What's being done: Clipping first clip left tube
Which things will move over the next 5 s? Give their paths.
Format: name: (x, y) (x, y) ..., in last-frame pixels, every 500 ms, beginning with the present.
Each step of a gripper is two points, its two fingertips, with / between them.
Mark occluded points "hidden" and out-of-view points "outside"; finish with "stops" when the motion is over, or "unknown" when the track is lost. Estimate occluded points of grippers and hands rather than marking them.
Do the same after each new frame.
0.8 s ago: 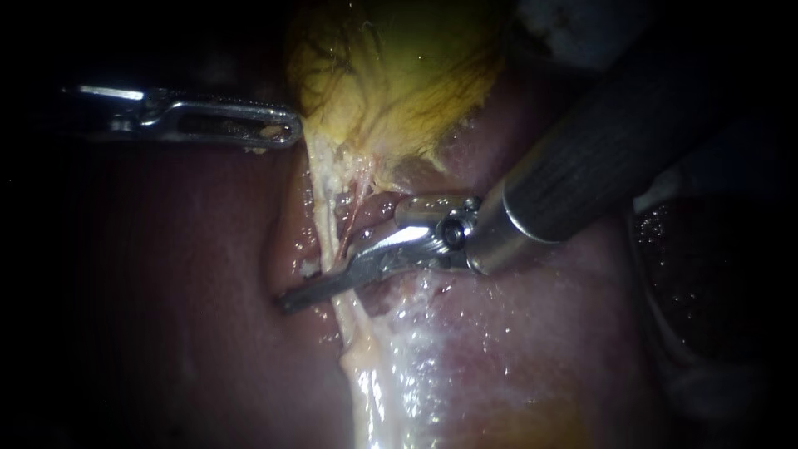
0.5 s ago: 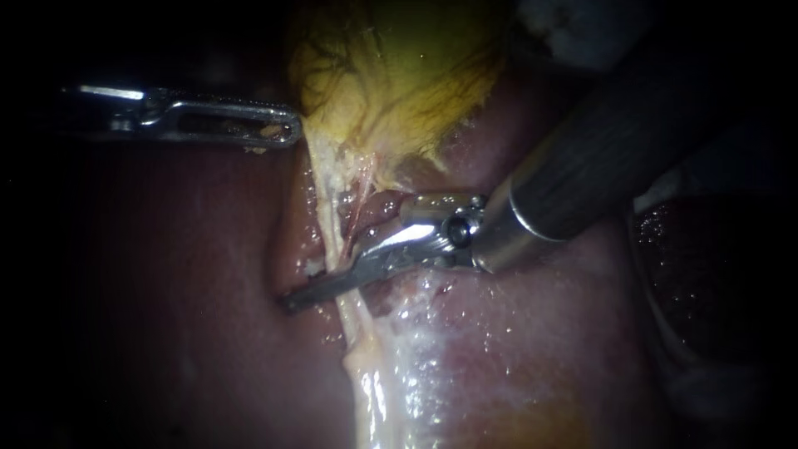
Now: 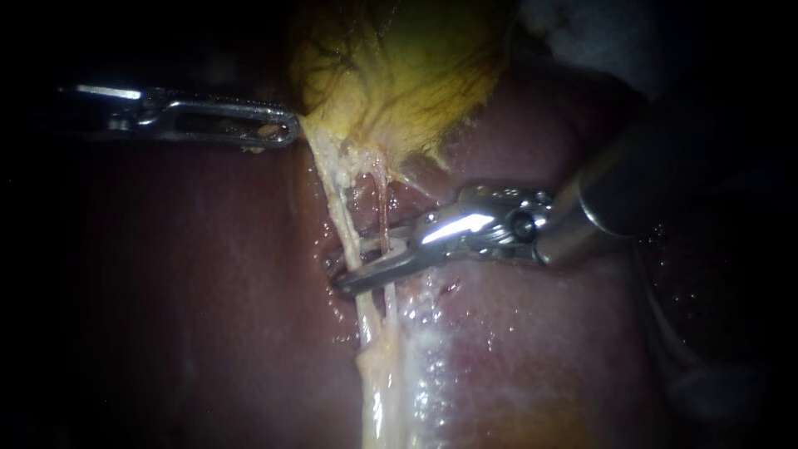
white surgical clip: (373, 258) (423, 248) (425, 270) (423, 290) (408, 297) (387, 283) (367, 295) (356, 315) (347, 326) (338, 338) (339, 342)
thick cream tube: (352, 251) (350, 252) (350, 252) (349, 252) (349, 252) (349, 252) (348, 253) (345, 256) (339, 258) stops
right gripper: (327, 262)/(335, 289) (389, 242)/(388, 284) (388, 257)/(397, 313) (383, 272)/(402, 337) (369, 282)/(389, 343) (348, 270)/(367, 327) (325, 282)/(350, 340) (314, 304)/(340, 360) (305, 320)/(326, 370) (295, 335)/(312, 379) (297, 344)/(303, 367)

